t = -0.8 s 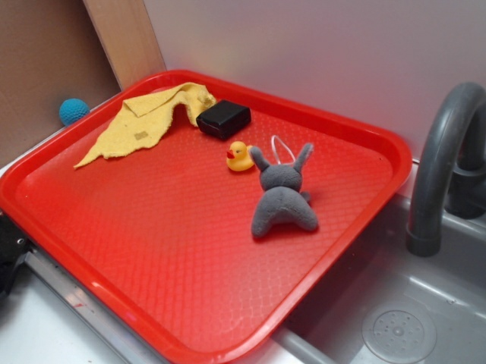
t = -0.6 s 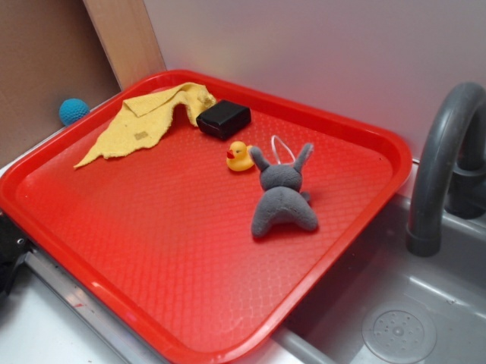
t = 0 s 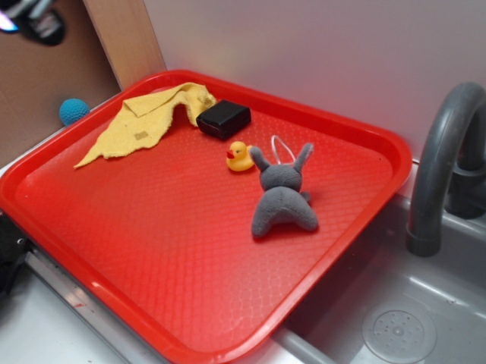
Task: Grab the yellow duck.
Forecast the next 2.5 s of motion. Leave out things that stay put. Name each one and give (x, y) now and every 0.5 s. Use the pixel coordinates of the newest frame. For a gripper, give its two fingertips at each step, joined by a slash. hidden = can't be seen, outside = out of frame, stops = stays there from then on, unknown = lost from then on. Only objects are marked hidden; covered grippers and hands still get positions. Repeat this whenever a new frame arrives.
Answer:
yellow rubber duck: (241, 157) (241, 157) (243, 159) (246, 160) (203, 116) (160, 72)
gray plush bunny: (283, 196) (283, 197) (283, 197) (283, 198) (278, 200) (273, 202)
robot's right gripper: (17, 27)/(53, 33) (142, 58)/(185, 60) (223, 125)/(265, 134) (235, 151)/(273, 168) (225, 144)/(253, 157) (135, 53)/(169, 56)

